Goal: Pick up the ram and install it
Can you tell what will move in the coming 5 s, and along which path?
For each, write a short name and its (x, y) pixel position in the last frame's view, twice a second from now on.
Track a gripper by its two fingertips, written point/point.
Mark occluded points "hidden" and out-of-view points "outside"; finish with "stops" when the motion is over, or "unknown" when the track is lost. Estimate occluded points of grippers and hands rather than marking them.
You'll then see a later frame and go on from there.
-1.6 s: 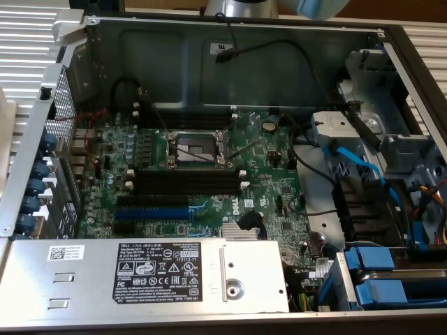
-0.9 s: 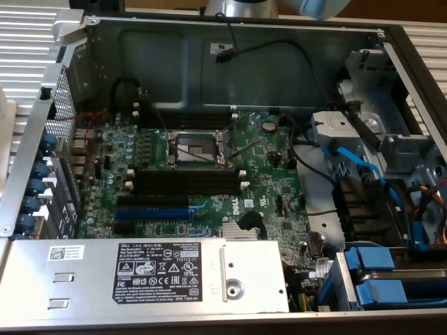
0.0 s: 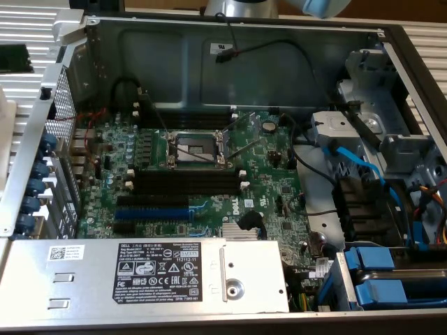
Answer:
green RAM stick: (14, 59) (25, 55) (36, 52) (47, 50) (58, 44) (68, 38) (77, 33) (85, 27) (102, 22) (119, 18) (131, 16)
gripper: outside outside outside (13, 42)/(12, 44) (39, 35)/(39, 36) (52, 30)/(52, 31) (66, 25)/(66, 27) (77, 19)/(77, 20) (91, 14)/(91, 15) (116, 10)/(116, 12) (147, 5)/(148, 6)

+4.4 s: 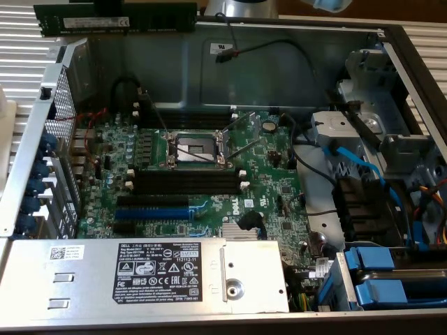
green RAM stick: (117, 19) (129, 16) (141, 14) (154, 12) (164, 9) (167, 8) (170, 6) (173, 4) (176, 3) (179, 3) (182, 3)
gripper: (111, 11)/(111, 12) (143, 6)/(143, 8) (153, 2)/(153, 4) (155, 1)/(155, 2) outside outside outside outside outside outside outside

